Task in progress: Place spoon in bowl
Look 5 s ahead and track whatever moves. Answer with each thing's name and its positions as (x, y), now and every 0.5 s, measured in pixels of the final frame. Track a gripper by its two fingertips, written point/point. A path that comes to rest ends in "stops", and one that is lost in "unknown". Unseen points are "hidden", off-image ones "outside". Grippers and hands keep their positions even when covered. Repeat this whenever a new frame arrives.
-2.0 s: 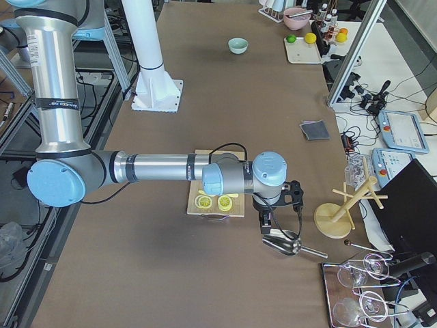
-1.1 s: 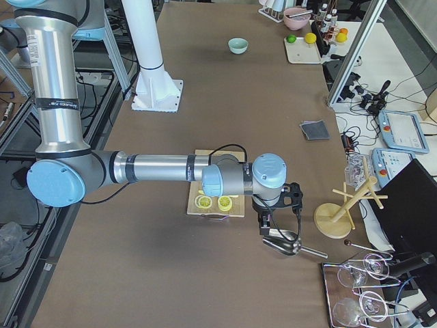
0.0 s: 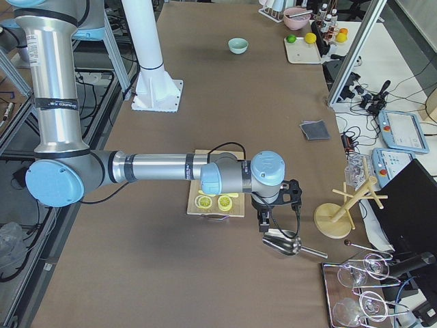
pale green bowl: (238, 46) (238, 46) (238, 46) (238, 46) (238, 46) (238, 46) (244, 51) (244, 62) (238, 82) (231, 88) (227, 92)
robot's left gripper: outside (249, 1)/(248, 4) (246, 20)/(246, 24) (242, 34)/(240, 39) (240, 39)/(239, 43) (240, 42)/(239, 44) (243, 45)/(243, 45) (244, 58)/(244, 59) (236, 77)/(236, 77) (227, 86)/(227, 86) (226, 87)/(226, 87)
robot's right gripper: (260, 202)/(262, 226) (260, 190)/(261, 214) (255, 172)/(257, 194) (250, 169)/(253, 190) (247, 168)/(251, 188) (246, 166)/(251, 186) (246, 159)/(249, 178) (238, 155)/(238, 173) (228, 161)/(228, 178) (223, 166)/(224, 183) (223, 171)/(223, 187)

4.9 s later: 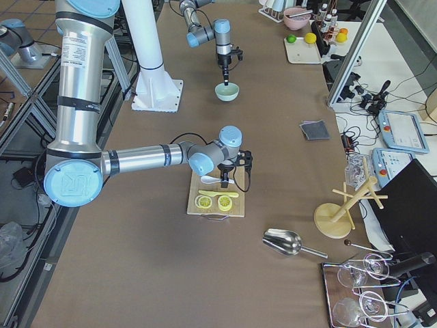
white spoon: (216, 180) (216, 180) (216, 180) (217, 177) (225, 152) (232, 127) (231, 106) (228, 89) (230, 96) stops
robot's left gripper: (226, 87)/(226, 87) (226, 83)/(227, 84) (229, 67)/(230, 71) (235, 58)/(235, 62) (237, 53)/(237, 57) (243, 35)/(240, 40) (251, 20)/(247, 25) (251, 19)/(247, 24) (250, 19)/(246, 24) (250, 14)/(247, 19) (251, 1)/(247, 7)
robot's right gripper: (223, 169)/(223, 186) (222, 172)/(222, 187) (221, 176)/(221, 188) (221, 178)/(221, 184) (224, 170)/(224, 173) (237, 130)/(237, 133) (235, 97)/(234, 100) (233, 88)/(232, 91) (237, 83)/(233, 92) (247, 104)/(244, 118) (252, 146)/(254, 164)

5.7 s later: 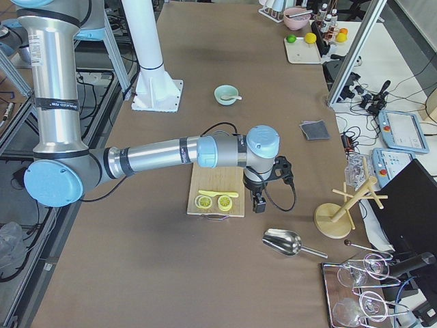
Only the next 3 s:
robot's right gripper: (248, 187)/(255, 209) (243, 192)/(250, 215) (239, 197)/(245, 220) (238, 200)/(243, 223) (240, 200)/(245, 223) stops

